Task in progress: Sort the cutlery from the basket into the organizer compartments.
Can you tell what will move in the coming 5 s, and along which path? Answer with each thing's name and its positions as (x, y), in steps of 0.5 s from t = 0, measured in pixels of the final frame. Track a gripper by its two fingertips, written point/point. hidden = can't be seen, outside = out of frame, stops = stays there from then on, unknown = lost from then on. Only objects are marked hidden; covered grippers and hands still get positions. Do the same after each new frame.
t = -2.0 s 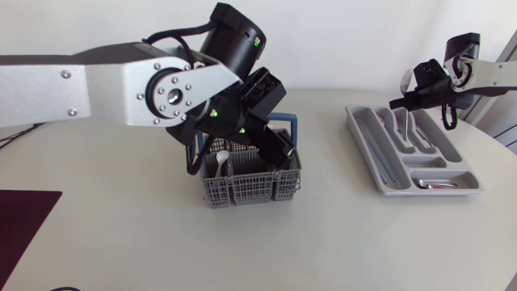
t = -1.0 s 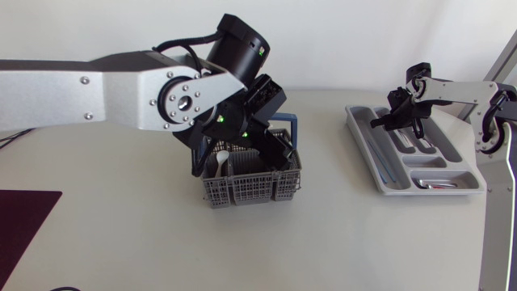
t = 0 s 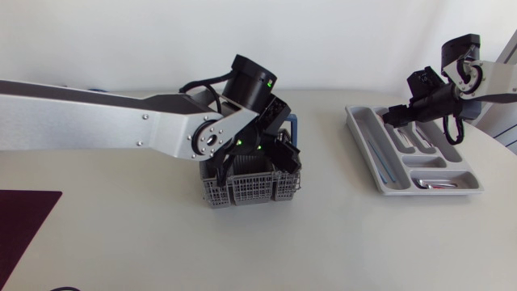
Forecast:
green plastic spoon: hidden hidden hidden hidden hidden hidden hidden hidden (293, 125) (299, 134) (303, 141)
robot's left gripper: (272, 142)/(292, 159) (273, 149)/(288, 158) (282, 145)/(298, 154) (277, 151)/(293, 160) (282, 152)/(291, 157) (285, 157)/(286, 157) (291, 141)/(292, 141) (290, 107)/(290, 107) (300, 112)/(300, 112) (309, 119)/(309, 119) (309, 122)/(309, 122)
robot's right gripper: (386, 123)/(404, 120) (366, 137)/(384, 131) (356, 152)/(374, 145) (353, 154)/(371, 147) (350, 154)/(368, 147) (350, 156)/(367, 148) (347, 156)/(364, 147) (335, 144)/(353, 131) (315, 147)/(330, 130) (297, 145)/(309, 128) (293, 144)/(296, 139)

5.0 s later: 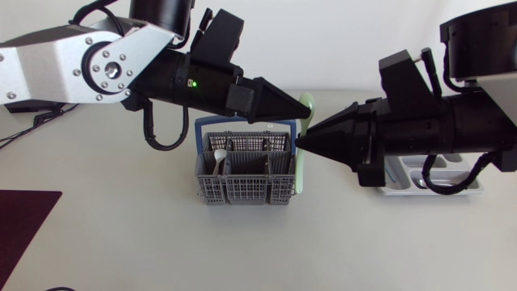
green plastic spoon: (303, 141) (305, 147) (371, 150) (422, 154) (440, 162) (436, 174) (433, 186) stops
robot's left gripper: (309, 122)/(309, 122) (286, 95)/(299, 98) (206, 91)/(226, 103) (190, 142)/(205, 166) (198, 146)/(212, 173) (195, 144)/(209, 173) (196, 156)/(207, 186) (192, 155)/(202, 187) (189, 156)/(200, 188) (187, 162)/(198, 193) (187, 162)/(197, 194)
robot's right gripper: (293, 144)/(296, 139) (300, 150)/(301, 150) (366, 152)/(366, 152) (423, 153)/(423, 153) (439, 172)/(439, 172) (440, 187)/(443, 183) (441, 173)/(461, 144) (416, 170)/(441, 137) (420, 179)/(445, 156) (422, 185)/(441, 172) (417, 187)/(437, 173)

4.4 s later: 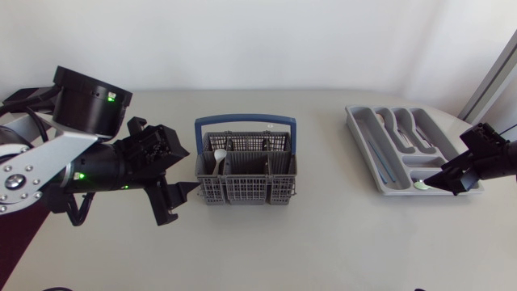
white plastic spoon: (217, 165) (217, 165) (217, 165) (217, 165) (217, 165) (217, 165) (217, 165) (217, 165) (218, 165) (218, 163) (218, 149)
robot's left gripper: (189, 160)/(199, 192) (187, 162)/(197, 194) (187, 162)/(197, 194) (187, 159)/(198, 191) (196, 159)/(210, 189) (214, 149)/(223, 172) (218, 145)/(223, 163) (219, 148)/(222, 164) (222, 157)/(223, 166) (225, 164)/(225, 165) (214, 135)/(215, 135)
robot's right gripper: (421, 185)/(440, 171) (418, 187)/(437, 174) (414, 190)/(434, 176) (417, 176)/(439, 162) (362, 177)/(381, 154) (320, 194)/(339, 163) (308, 200)/(326, 167) (303, 207)/(321, 172) (304, 210)/(321, 176) (305, 213)/(322, 179) (299, 216)/(318, 180)

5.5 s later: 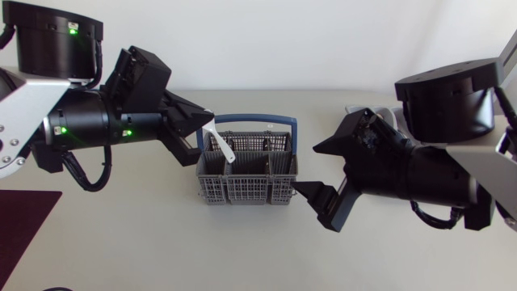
white plastic spoon: (217, 136) (254, 139) (270, 139) (269, 139) (306, 153) (359, 167) (425, 169) (445, 178) (436, 175) (434, 178) (432, 180)
robot's left gripper: (215, 122)/(215, 123) (247, 124)/(248, 124) (260, 122)/(260, 123) (260, 123)/(260, 123) (230, 72)/(257, 78) (152, 42)/(185, 49) (141, 84)/(172, 97) (147, 96)/(178, 112) (150, 97)/(182, 113) (145, 106)/(176, 124) (150, 129)/(178, 146)
robot's right gripper: (289, 187)/(314, 150) (272, 165)/(298, 132) (258, 143)/(270, 128) (256, 137)/(258, 135) (263, 159)/(265, 156) (358, 163)/(359, 161) (411, 173)/(412, 171) (435, 185)/(435, 183) (433, 180)/(432, 175) (442, 165)/(444, 150) (382, 169)/(386, 148)

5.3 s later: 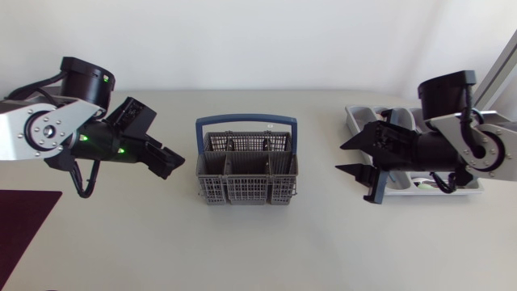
robot's left gripper: (163, 152)/(186, 169) (175, 168)/(195, 184) (179, 162)/(199, 177) (143, 139)/(170, 156) (92, 119)/(130, 138) (56, 129)/(102, 145) (54, 150)/(102, 162) (65, 177)/(111, 181) (69, 182)/(113, 184) stops
robot's right gripper: (334, 171)/(339, 151) (297, 181)/(303, 164) (293, 178)/(299, 161) (321, 168)/(335, 141) (369, 151)/(403, 119) (409, 144)/(461, 125) (408, 170)/(458, 163) (406, 180)/(453, 180) stops

